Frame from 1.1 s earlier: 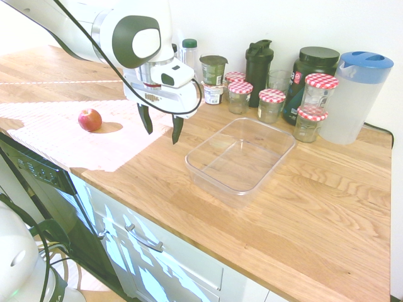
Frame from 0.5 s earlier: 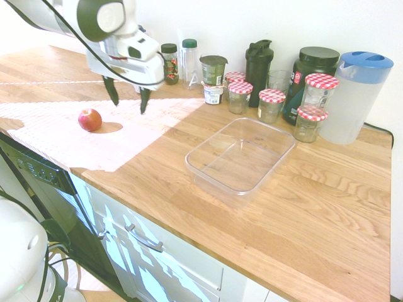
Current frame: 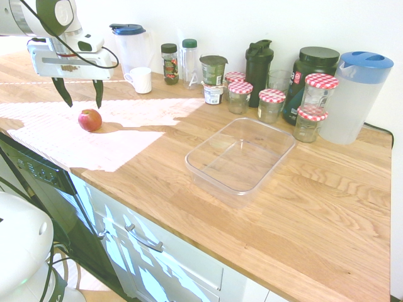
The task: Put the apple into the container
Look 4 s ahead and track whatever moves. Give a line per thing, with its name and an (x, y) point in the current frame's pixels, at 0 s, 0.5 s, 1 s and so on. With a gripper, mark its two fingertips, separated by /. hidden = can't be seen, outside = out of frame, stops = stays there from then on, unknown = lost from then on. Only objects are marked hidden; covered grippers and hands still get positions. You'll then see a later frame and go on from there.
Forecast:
red apple: (90, 120) (90, 120) (89, 120) (88, 120) (135, 123) (184, 126) (234, 128) (246, 152) (246, 153)
gripper: (100, 105)/(74, 105) (102, 115)/(77, 117) (101, 117)/(76, 119) (101, 123)/(80, 124) (104, 105)/(84, 104) (188, 80)/(168, 75) (247, 141)/(225, 131) (256, 162)/(235, 150) (256, 161)/(236, 151)

